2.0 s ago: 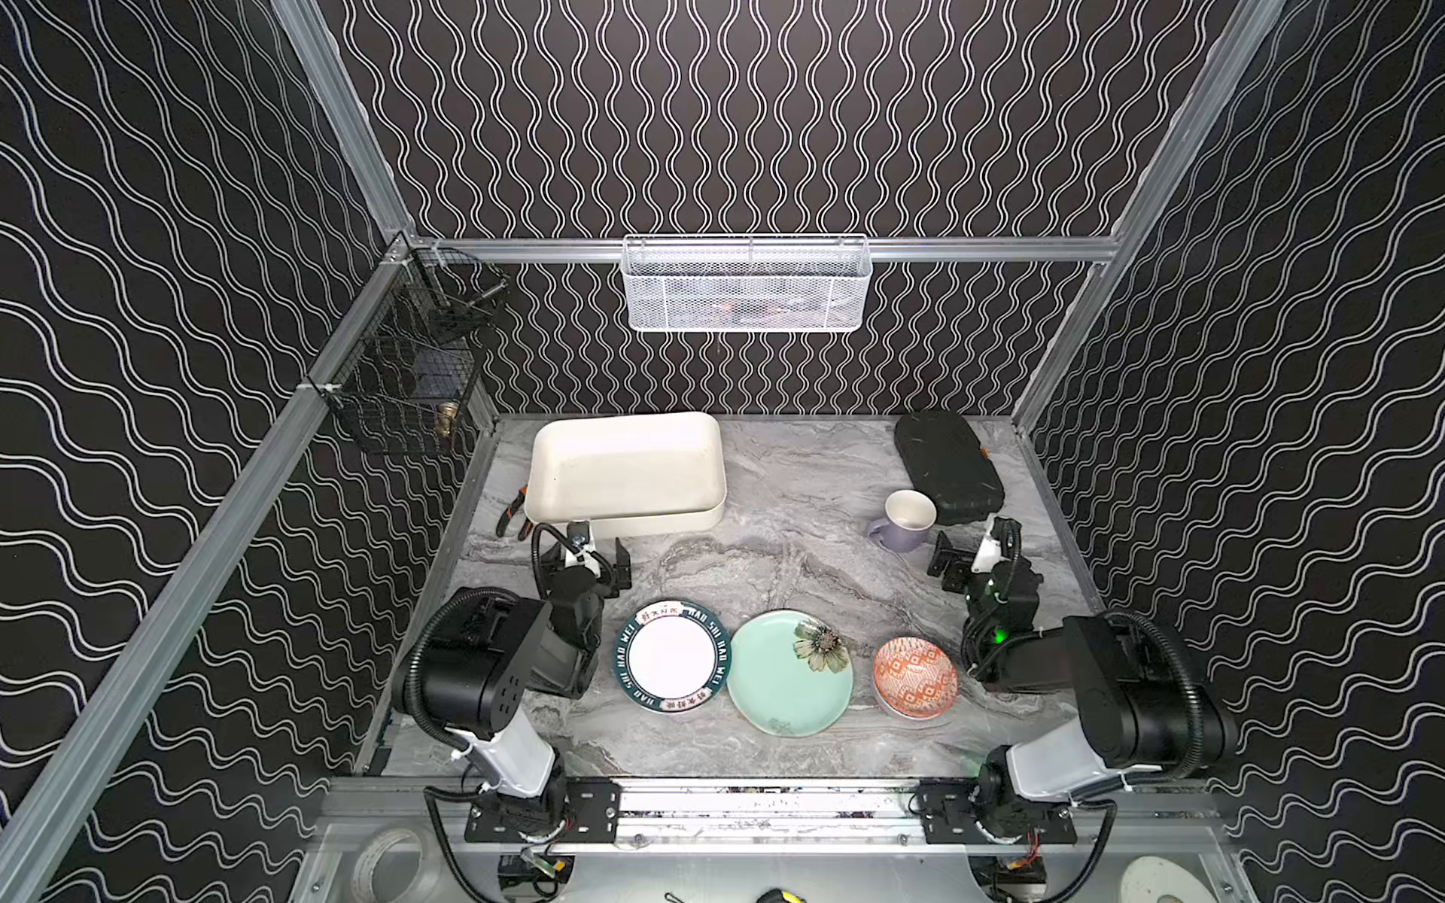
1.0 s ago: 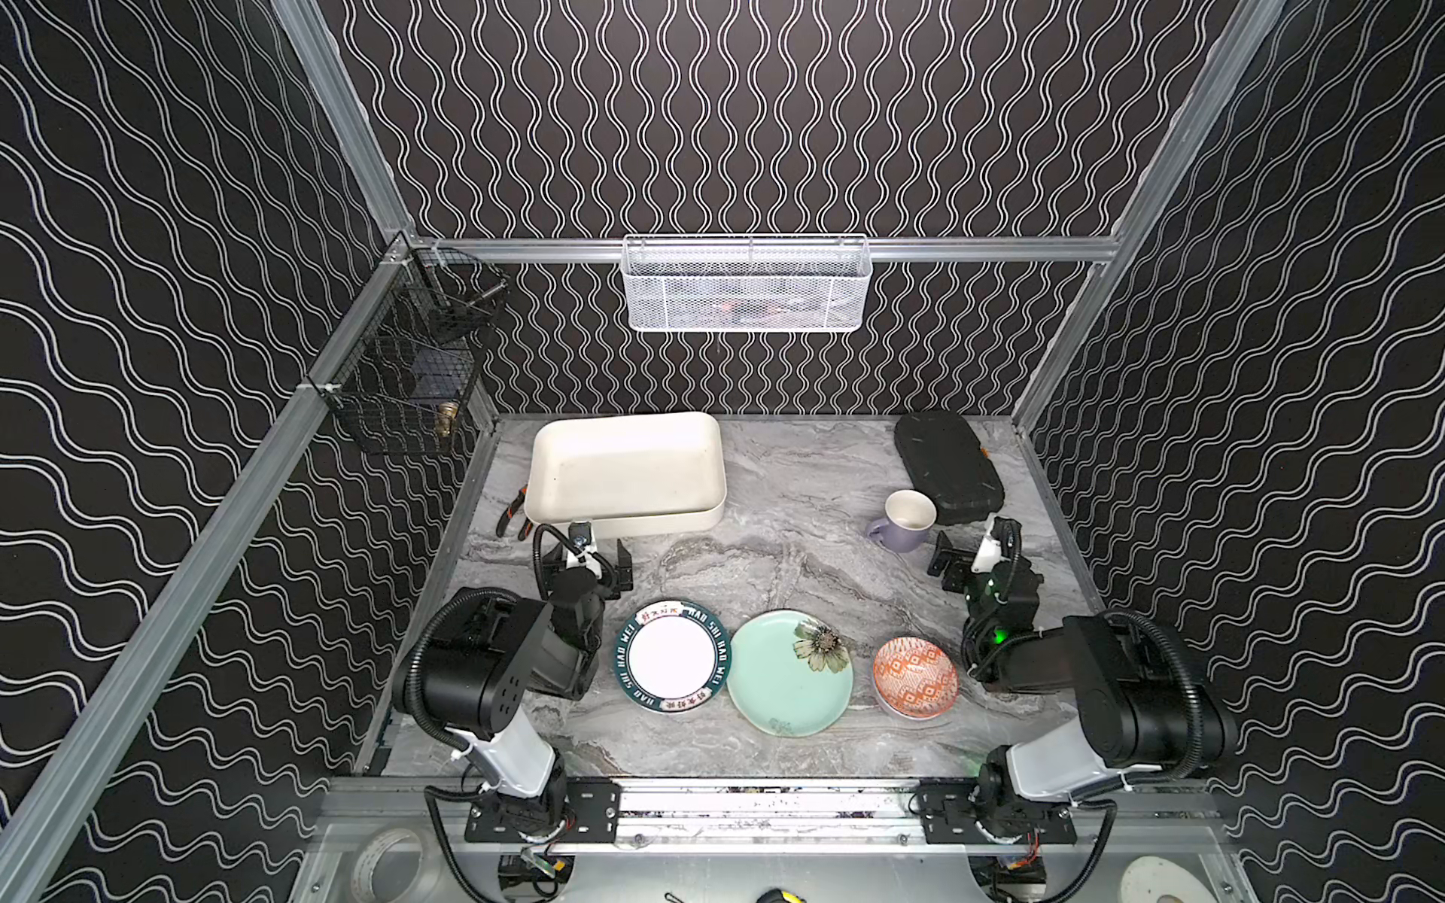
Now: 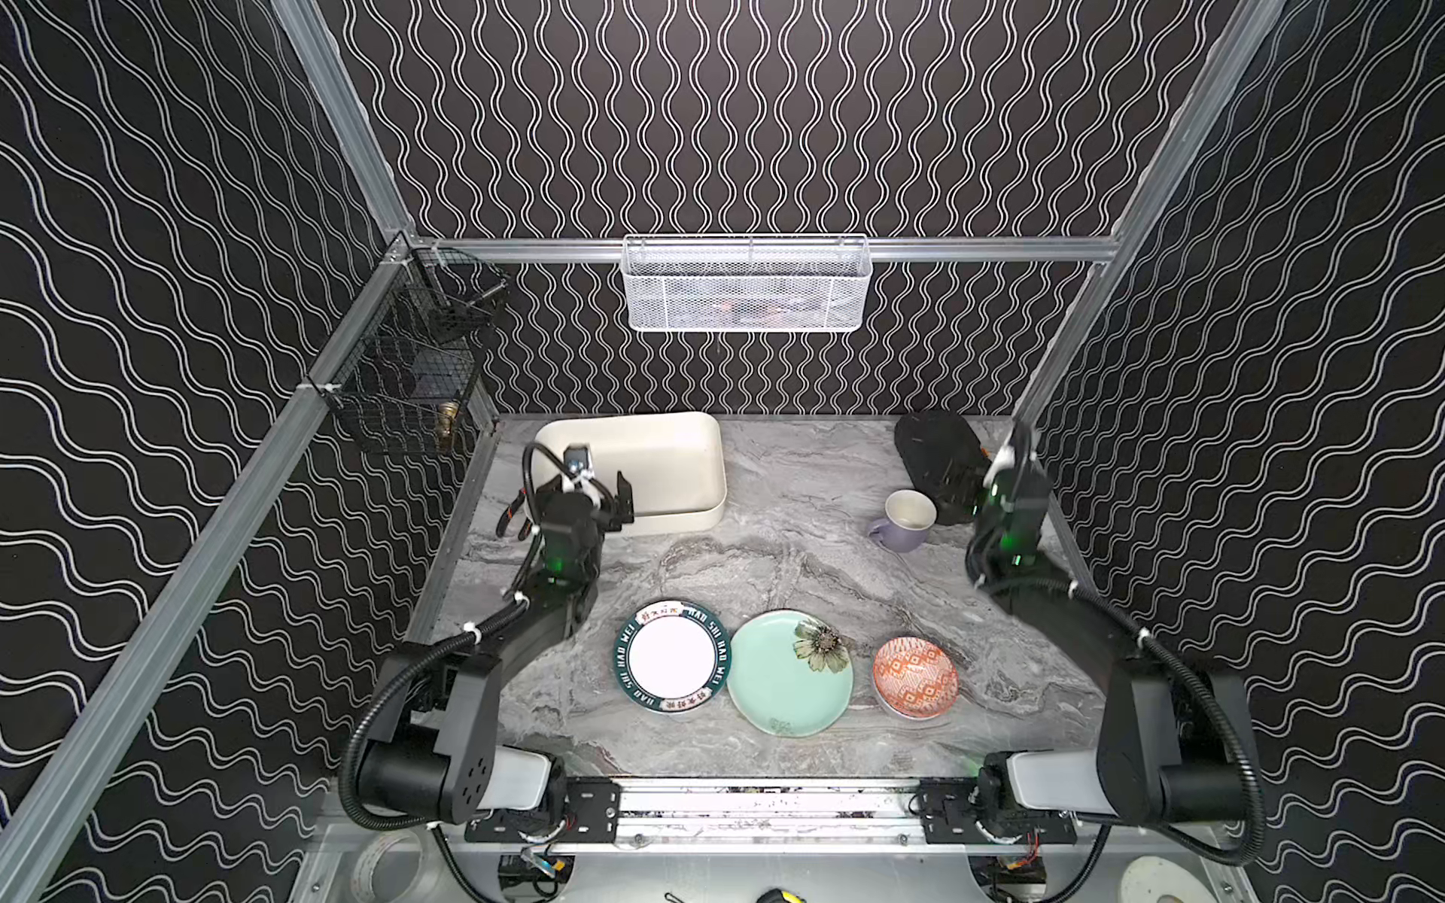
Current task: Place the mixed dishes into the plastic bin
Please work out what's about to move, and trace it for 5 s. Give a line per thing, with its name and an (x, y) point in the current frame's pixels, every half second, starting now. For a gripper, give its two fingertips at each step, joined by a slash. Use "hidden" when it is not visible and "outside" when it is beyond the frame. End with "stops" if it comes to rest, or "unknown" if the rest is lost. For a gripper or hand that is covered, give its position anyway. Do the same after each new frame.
cream plastic bin: (625, 472) (625, 472) (625, 472) (625, 472) (627, 473) (639, 479) (662, 489) (685, 490) (710, 486) (723, 491) (732, 511)
robot's left gripper: (561, 473)/(617, 472) (558, 451)/(614, 449) (518, 474)/(567, 456) (521, 503)/(566, 484) (520, 514)/(565, 494) (526, 515)/(570, 496) (546, 508)/(589, 490) (581, 504)/(622, 490) (613, 504)/(631, 499) (626, 508)/(627, 508) (634, 525)/(635, 525)
robot's right gripper: (965, 450)/(1026, 464) (890, 411)/(946, 414) (800, 433)/(838, 430) (711, 477)/(738, 473) (711, 495)/(734, 493) (733, 494)/(740, 494) (776, 521)/(783, 520) (798, 529)/(810, 528) (807, 528)/(837, 524) (833, 565)/(876, 560) (861, 598)/(905, 594)

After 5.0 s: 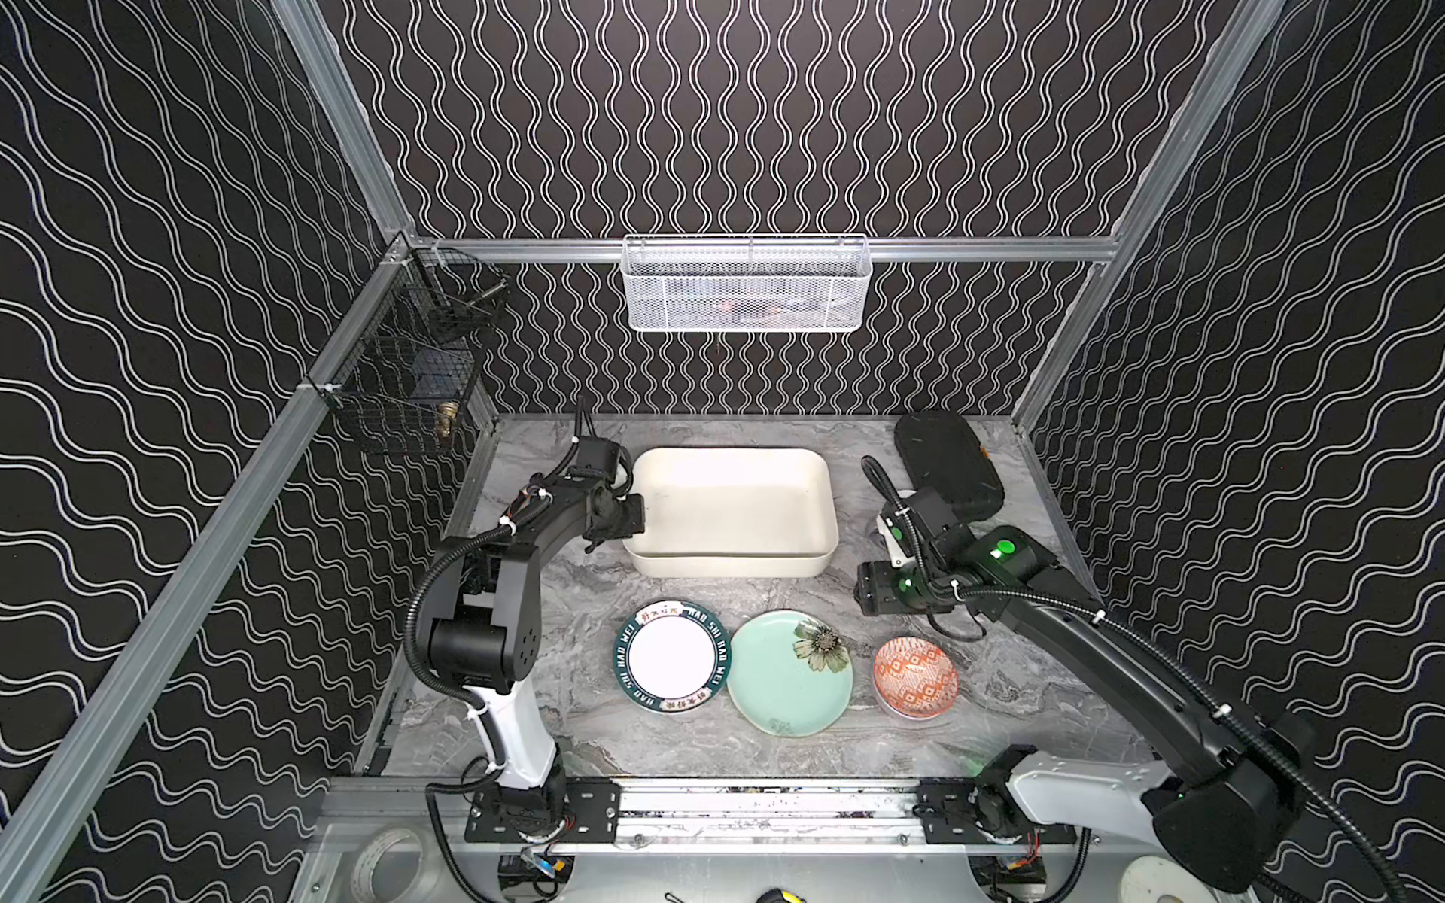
orange patterned bowl: (914, 675) (914, 675) (914, 675) (914, 675) (912, 675) (908, 666) (908, 655) (895, 600) (847, 531) (813, 506) (811, 499)
robot's left gripper: (633, 523)/(634, 523) (651, 537)/(651, 537) (640, 545)/(658, 543) (636, 524)/(680, 520) (738, 563)/(787, 578) (766, 559)/(817, 577) (767, 554)/(819, 571) (757, 540)/(811, 557) (708, 522)/(764, 534) (673, 520)/(729, 528) (668, 520)/(722, 527)
robot's right gripper: (859, 595)/(902, 592) (892, 624)/(934, 628) (931, 645)/(969, 656) (927, 666)/(957, 676) (936, 681)/(951, 688) (945, 676)/(947, 677) (947, 666)/(949, 666) (937, 611)/(939, 612) (880, 534)/(881, 534) (838, 504)/(839, 504) (834, 498)/(843, 500)

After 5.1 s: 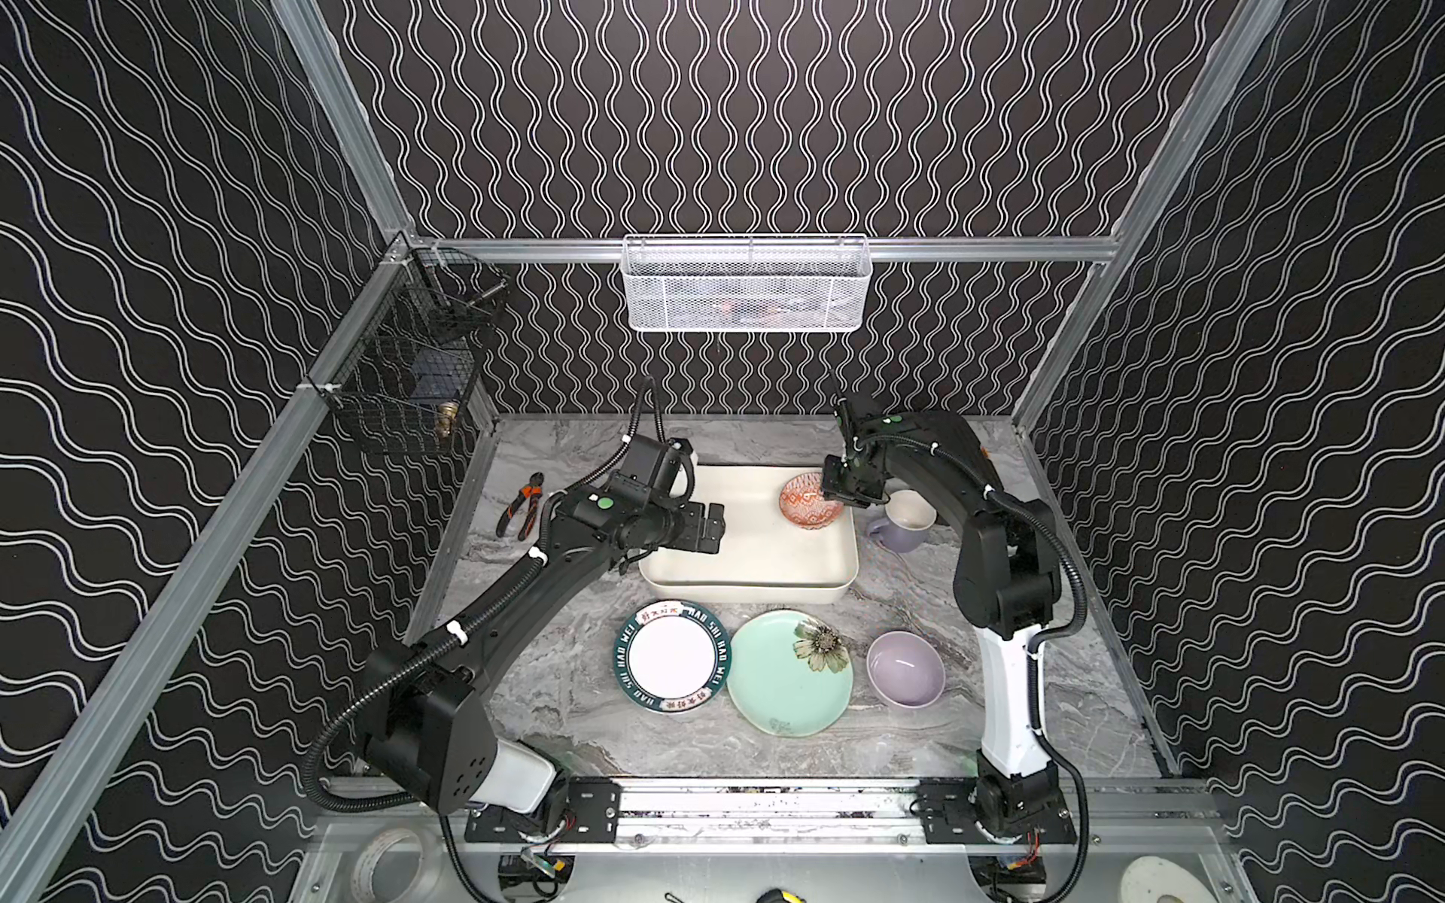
robot's left gripper: (668, 521)/(722, 528) (672, 522)/(725, 529) (685, 527)/(735, 532) (757, 508)/(800, 515) (769, 509)/(797, 513) (781, 498)/(798, 500) (782, 499)/(796, 501) (787, 501)/(790, 501) (772, 495)/(798, 498) (755, 492)/(806, 497) (738, 504)/(790, 513)
robot's right gripper: (828, 496)/(845, 500) (832, 494)/(855, 499) (880, 533)/(907, 539) (916, 598)/(953, 612) (924, 609)/(962, 625) (926, 614)/(965, 629) (925, 620)/(964, 635) (926, 622)/(965, 638) (927, 641)/(967, 658) (924, 687)/(959, 703) (928, 689)/(933, 691)

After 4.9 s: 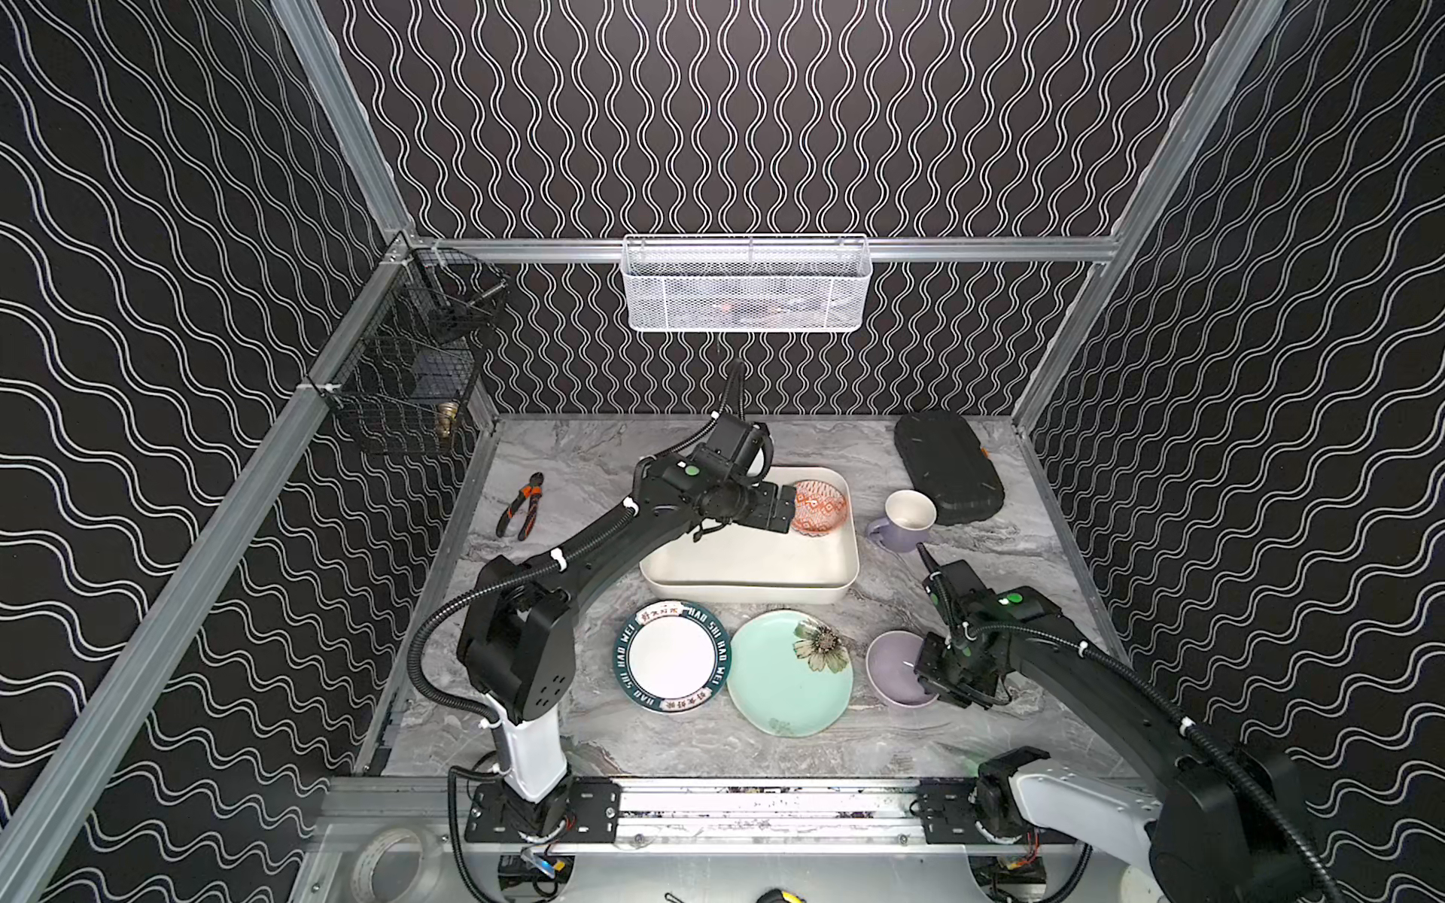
lavender bowl: (903, 668) (901, 623) (871, 551) (826, 490) (822, 493) stops
robot's left gripper: (740, 502)/(793, 511) (732, 507)/(785, 517) (714, 504)/(769, 515) (663, 514)/(720, 522) (651, 517)/(707, 523) (652, 519)/(708, 525) (629, 564)/(686, 567) (597, 641)/(654, 630) (605, 677)/(646, 655) (622, 674)/(644, 661) (645, 648)/(646, 647)
robot's right gripper: (927, 689)/(937, 694) (930, 665)/(933, 666) (908, 561)/(910, 562) (855, 500)/(857, 500) (839, 507)/(842, 508) (832, 499)/(850, 503) (839, 513)/(871, 517) (813, 587)/(844, 587) (835, 607)/(867, 608) (843, 620)/(875, 621) (837, 609)/(870, 608)

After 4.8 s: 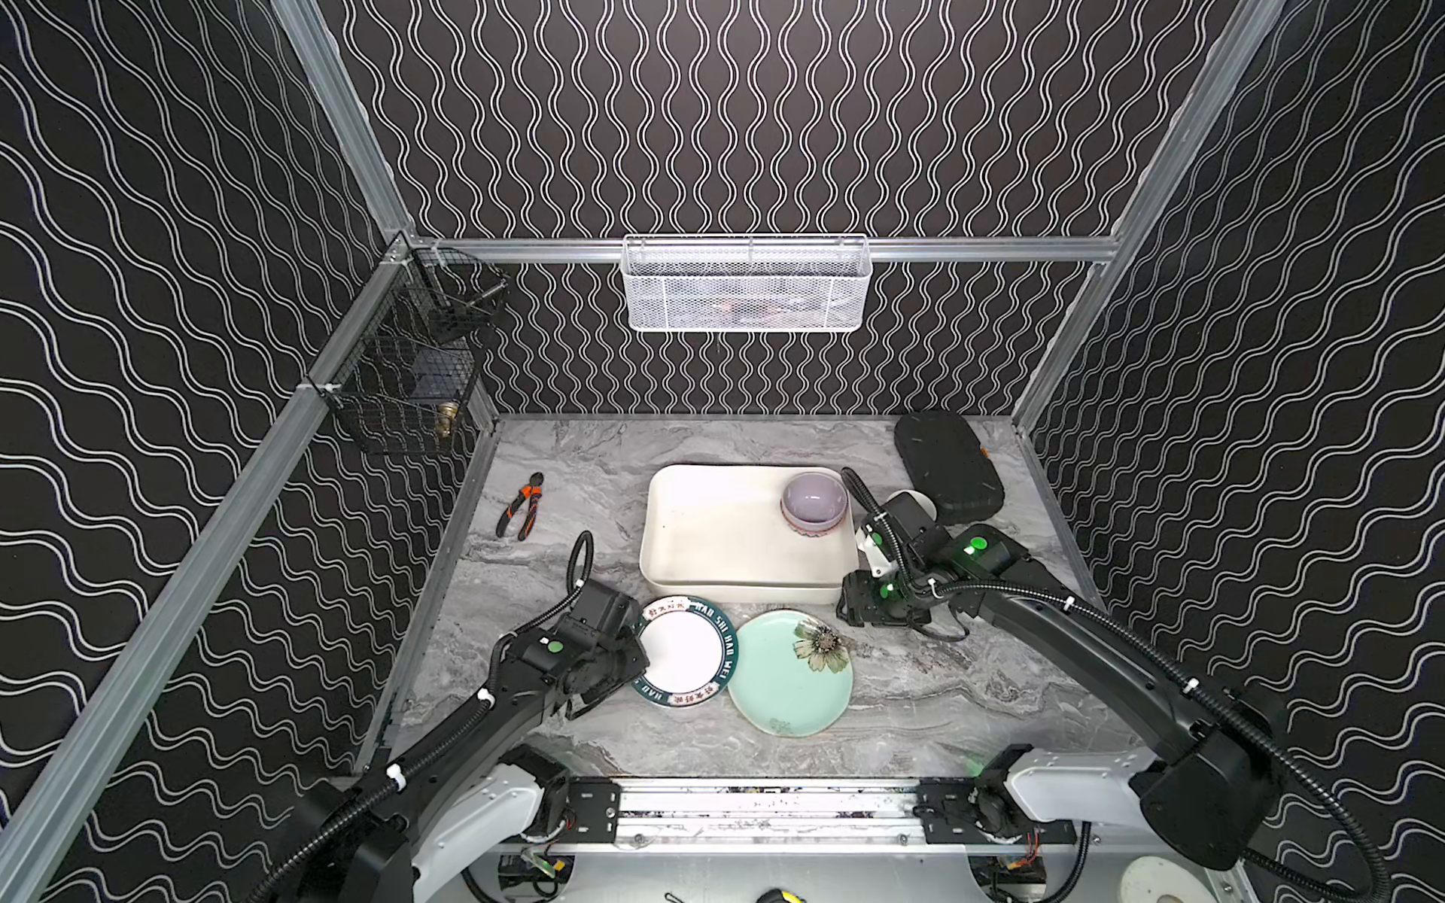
mint green flower plate: (790, 673) (797, 671) (799, 670) (799, 670) (799, 670) (786, 668) (789, 668) (801, 660) (815, 653) (820, 636) (810, 589)
robot's left gripper: (631, 670)/(643, 662) (648, 641)/(650, 640) (648, 643)/(650, 642) (627, 668)/(646, 657) (638, 628)/(665, 616) (706, 605)/(745, 600) (722, 598)/(761, 596) (719, 567)/(759, 565) (690, 540)/(729, 533) (675, 512)/(714, 503) (634, 493)/(675, 481)
robot's right gripper: (839, 613)/(871, 613) (833, 605)/(865, 604) (828, 611)/(859, 609) (845, 668)/(876, 668) (842, 695)/(867, 702) (822, 691)/(837, 701) (838, 694)/(838, 694) (853, 673)/(854, 674) (868, 666)/(869, 667) (875, 652)/(876, 653) (870, 603)/(871, 603)

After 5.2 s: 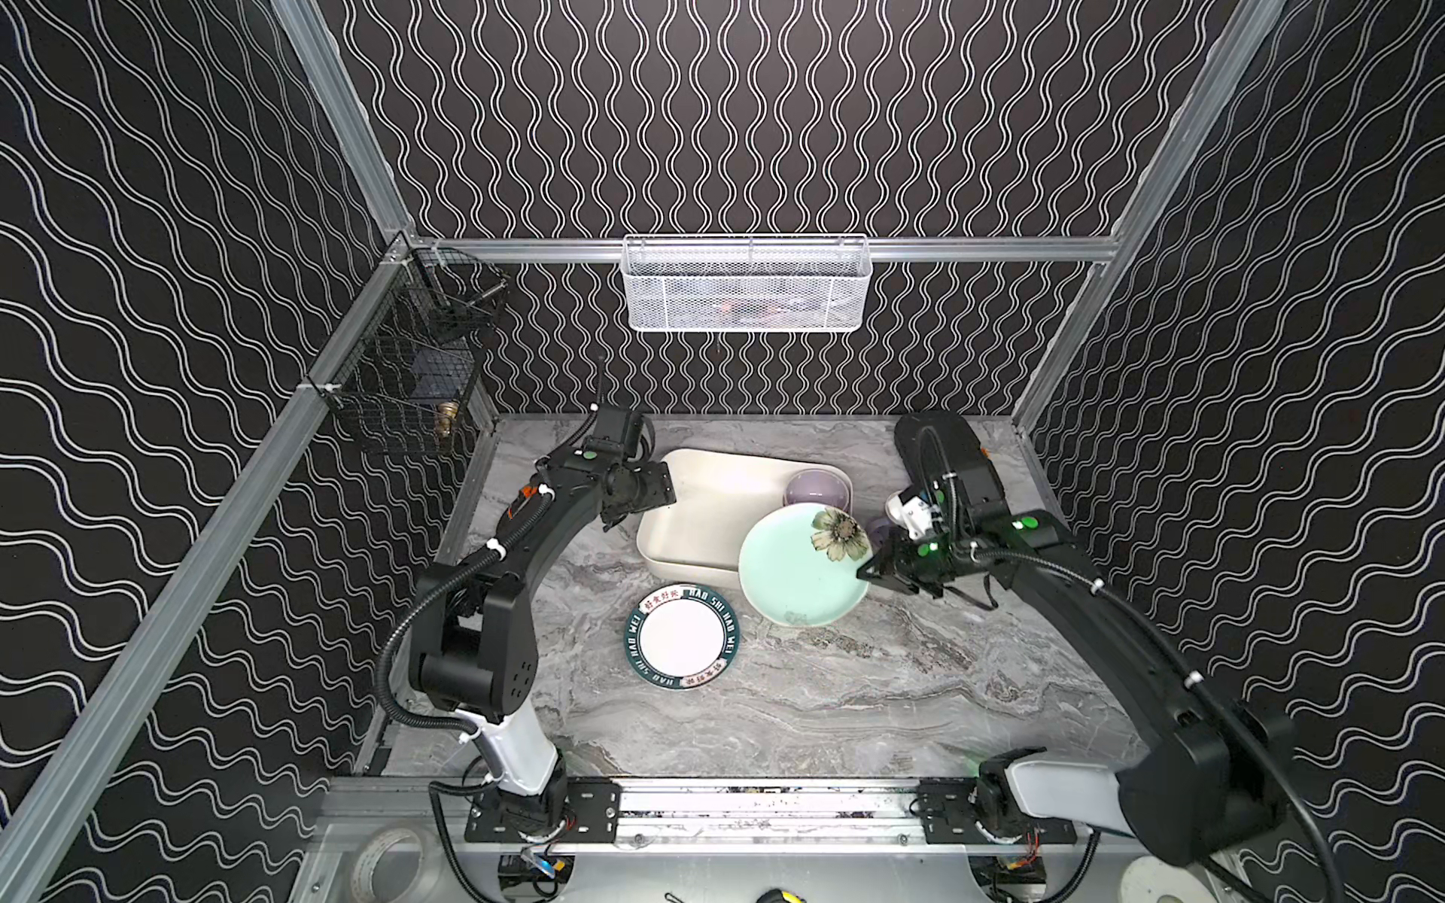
mint green flower plate: (804, 564) (776, 529) (764, 517) (752, 517) (729, 519) (719, 521) stops
robot's left gripper: (627, 503)/(667, 490) (626, 527)/(663, 514) (647, 545)/(672, 534) (651, 543)/(682, 529) (619, 523)/(669, 505) (607, 532)/(660, 515) (610, 538)/(662, 521) (609, 556)/(660, 539) (600, 625)/(643, 608) (620, 645)/(656, 632) (626, 648)/(659, 637)
robot's right gripper: (859, 572)/(861, 573) (828, 519)/(830, 520) (809, 519)/(811, 519) (798, 518)/(799, 519) (768, 519)/(770, 519) (762, 519)/(764, 520) (762, 517)/(780, 521) (764, 505)/(784, 507) (759, 608)/(774, 607) (734, 625)/(747, 626) (730, 628)/(742, 629)

